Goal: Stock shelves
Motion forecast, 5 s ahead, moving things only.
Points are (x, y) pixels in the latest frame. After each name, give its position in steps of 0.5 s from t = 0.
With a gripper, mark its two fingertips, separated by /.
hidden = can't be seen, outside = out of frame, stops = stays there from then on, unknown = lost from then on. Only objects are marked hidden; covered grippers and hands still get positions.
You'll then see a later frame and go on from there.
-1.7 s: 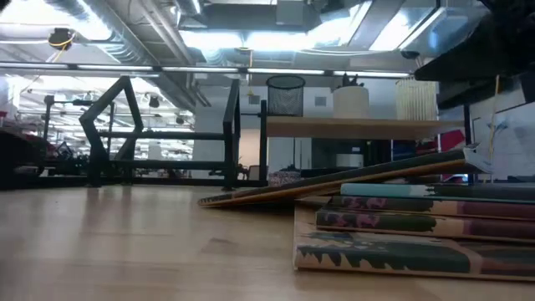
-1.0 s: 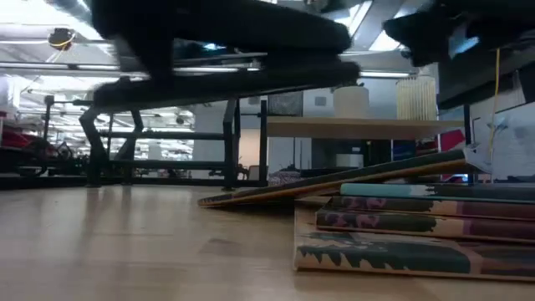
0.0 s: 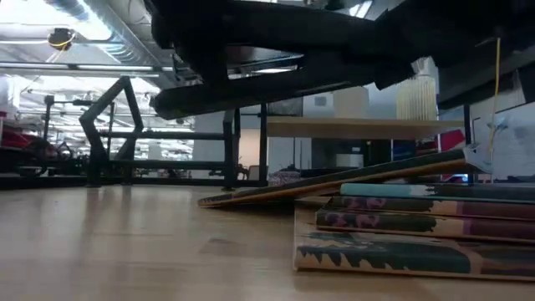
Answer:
black stapler: (280, 58) (387, 92) (452, 120) (507, 146) hidden hidden hidden hidden hidden hidden hidden
left gripper: (219, 87)/(206, 79) (177, 73)/(168, 69) (182, 56)/(172, 54) (199, 38)/(186, 38) (202, 33)/(188, 35) (206, 30)/(191, 33) (206, 30)/(191, 33) (213, 28)/(196, 33) (222, 21)/(203, 31) (231, 15)/(210, 28) (236, 12)/(214, 26)
right gripper: (355, 38)/(379, 85) (439, 62)/(453, 94) (485, 95)/(494, 120) (522, 130)/(527, 150) (499, 153)/(510, 165) (489, 163)/(503, 171) (487, 166)/(502, 174) (485, 166)/(500, 174) (483, 166)/(499, 175) stops

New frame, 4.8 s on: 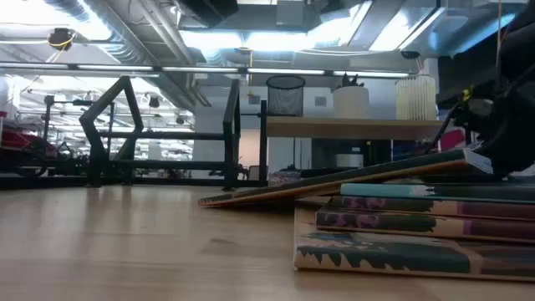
left gripper: (236, 12)/(214, 26) (236, 12)/(214, 26) (236, 12)/(214, 26) (236, 11)/(215, 26) (238, 10)/(216, 26) (239, 9)/(217, 25) (244, 6)/(221, 23) (246, 7)/(225, 23) (246, 8)/(226, 23) (246, 7)/(227, 22) (200, 9)/(182, 22)
right gripper: (481, 167)/(498, 176) (480, 167)/(498, 176) (479, 167)/(497, 176) (472, 167)/(491, 175) (456, 165)/(476, 172) (451, 163)/(475, 170) (469, 168)/(497, 174) (478, 171)/(505, 177) (462, 167)/(487, 176) (442, 162)/(467, 173) (442, 156)/(470, 167)

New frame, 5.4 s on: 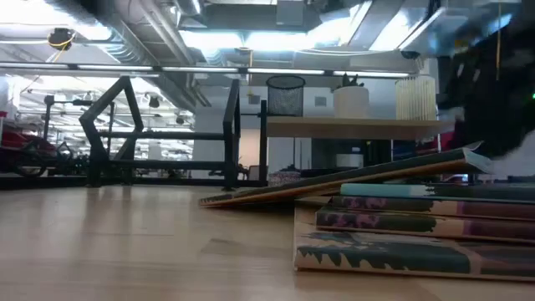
left gripper: (109, 17)/(90, 23) (117, 61)/(99, 67) (125, 105)/(107, 110) (134, 149)/(115, 153) outside outside outside (4, 92)/(0, 105) (224, 136)/(211, 135) outside outside

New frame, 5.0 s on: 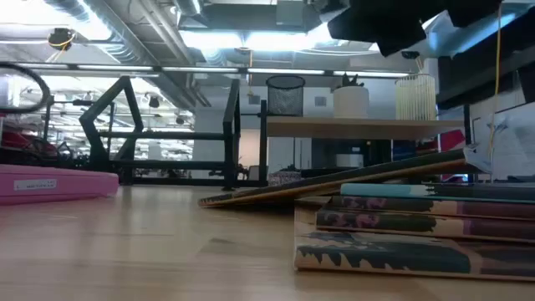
pink and white stapler: (45, 185) (61, 186) (63, 185) (64, 185) (89, 186) (119, 186) (117, 185) (227, 137) (336, 89) (445, 115) (456, 150)
left gripper: outside (17, 186)/(3, 187) (20, 186)/(6, 191) (23, 186)/(9, 196) (48, 186)/(37, 195) (79, 186)/(70, 193) (13, 138)/(2, 142) (16, 108)/(7, 113) (19, 78)/(12, 84) (114, 70)/(107, 78) (167, 23)/(160, 33)
right gripper: outside outside outside (74, 166)/(124, 166) (98, 183)/(146, 178) (129, 205)/(174, 194) (140, 201)/(173, 191) (270, 128)/(297, 138) (400, 55)/(420, 85) (512, 64)/(533, 90) (515, 120)/(533, 142)

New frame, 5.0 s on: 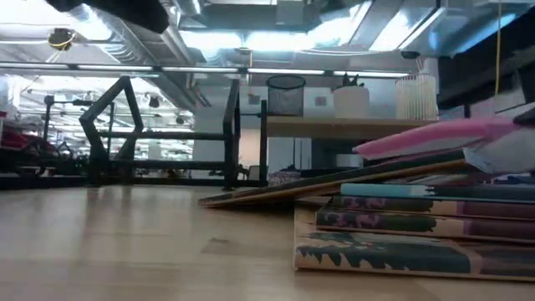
pink and white stapler: (456, 150) (475, 154) (481, 167) hidden hidden hidden (403, 187) stops
patterned notebook with curled cover: (344, 178) (344, 181) (356, 186) (364, 189) (364, 189) (364, 190) (280, 198) (259, 200) stops
teal and dark green notebook: (443, 191) (455, 191) hidden (520, 185) stops
green and purple patterned notebook: (440, 207) (446, 207) hidden (517, 201) (517, 201) (518, 201) stops
green and purple patterned notebook: (431, 224) (431, 224) (431, 222) (431, 221) (431, 221) (430, 223) (397, 258) (389, 266) stops
left gripper: (167, 23)/(160, 33) outside (223, 29)/(215, 38) (243, 46)/(236, 55) (237, 52)/(231, 61) (215, 39)/(209, 47) (195, 35)/(188, 44) (282, 88)/(273, 96) (375, 146)/(359, 152) (377, 171)/(348, 174) (368, 185)/(340, 186)
right gripper: (515, 120)/(533, 142) outside outside outside outside (503, 169)/(517, 170) (430, 129)/(465, 132) (428, 117)/(468, 122) (447, 111)/(492, 115) (466, 97)/(524, 95) (473, 90)/(530, 102)

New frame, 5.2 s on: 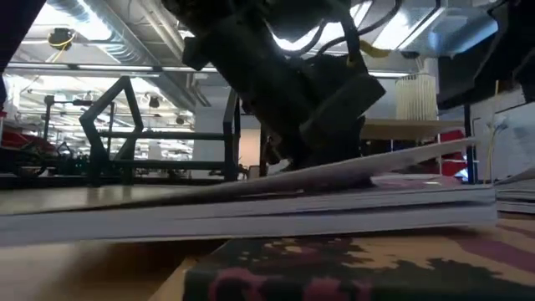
pink and white stapler: (405, 187) (430, 176) (359, 67) (372, 13) (373, 1) (396, 44) (468, 117) (501, 146) (493, 146) (467, 154) (449, 162)
left gripper: (369, 187)/(347, 186) (358, 181)/(339, 177) (271, 80)/(237, 95) (260, 61)/(232, 70) (256, 56)/(229, 64) (246, 67)/(219, 73) (237, 91)/(222, 94) (224, 109)/(214, 111) (204, 121)/(188, 123) (188, 136)/(169, 139) (193, 136)/(174, 138)
right gripper: (473, 90)/(530, 102) (478, 92)/(532, 102) (492, 115)/(528, 96) (455, 40)/(478, 29) (425, 16)/(446, 8) (444, 58)/(471, 25) outside outside (504, 147)/(533, 125) (473, 159)/(512, 147) (452, 177)/(491, 173)

